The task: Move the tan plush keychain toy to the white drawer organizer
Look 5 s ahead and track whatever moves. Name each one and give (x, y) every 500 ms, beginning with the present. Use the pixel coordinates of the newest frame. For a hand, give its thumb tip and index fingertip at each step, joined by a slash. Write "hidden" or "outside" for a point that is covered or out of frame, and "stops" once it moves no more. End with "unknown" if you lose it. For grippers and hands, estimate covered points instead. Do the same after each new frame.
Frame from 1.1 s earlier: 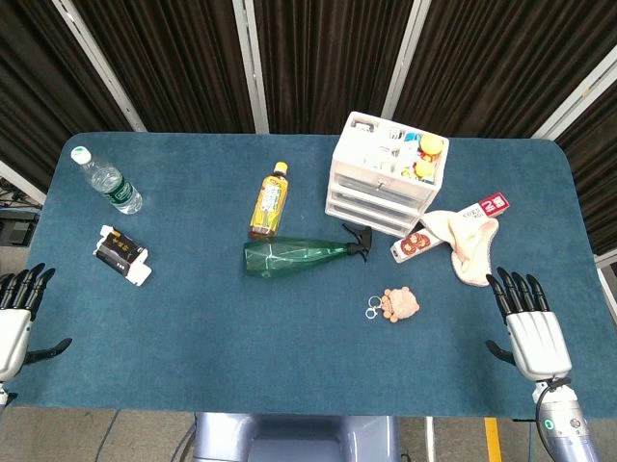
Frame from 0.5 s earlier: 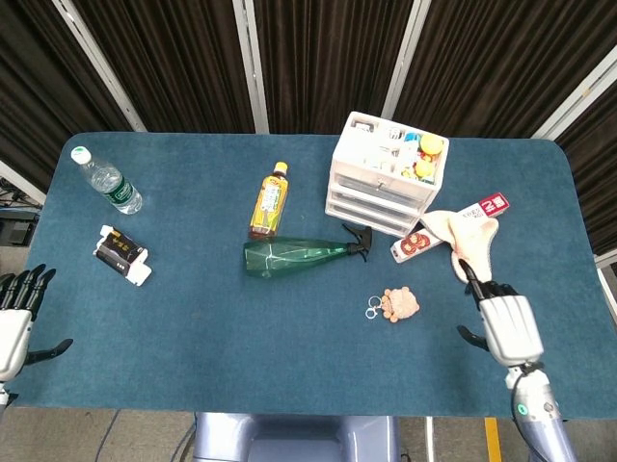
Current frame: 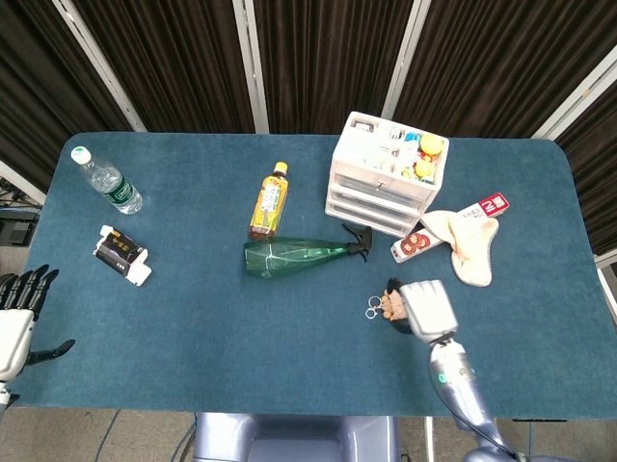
tan plush keychain toy: (397, 304) (397, 304) (397, 304) (397, 304) (397, 304) (396, 304) (392, 293) (387, 275) (386, 248) (387, 224) (383, 211)
right robot hand: (391, 321)/(389, 284) (371, 317)/(368, 295) (370, 311)/(368, 296) (372, 309)/(371, 297) (372, 308)/(370, 297) (371, 307)/(370, 297) (373, 294)/(374, 282) (377, 273)/(380, 257) (379, 244)/(384, 226) (380, 218)/(384, 201) (373, 208)/(376, 189)

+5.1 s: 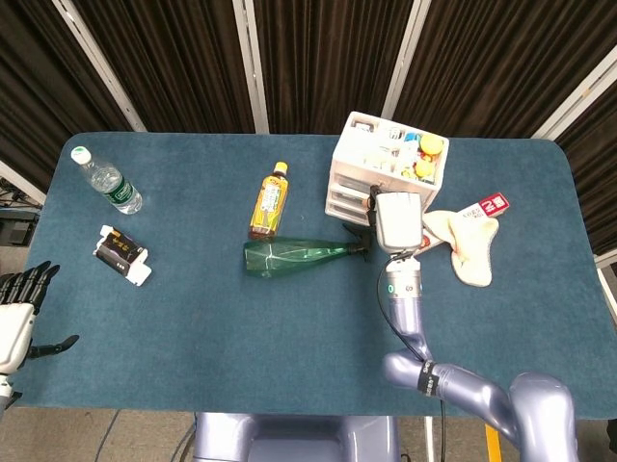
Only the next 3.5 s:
tan plush keychain toy: (382, 209) (379, 207) (379, 207) (378, 205) (374, 209) (369, 213) stops
right robot hand: (371, 206)/(374, 188) (370, 202)/(372, 184) (372, 202)/(375, 184) (370, 199)/(373, 181) (368, 202)/(370, 179) (368, 209)/(369, 180) (397, 249)/(396, 210) (438, 299)/(431, 248)

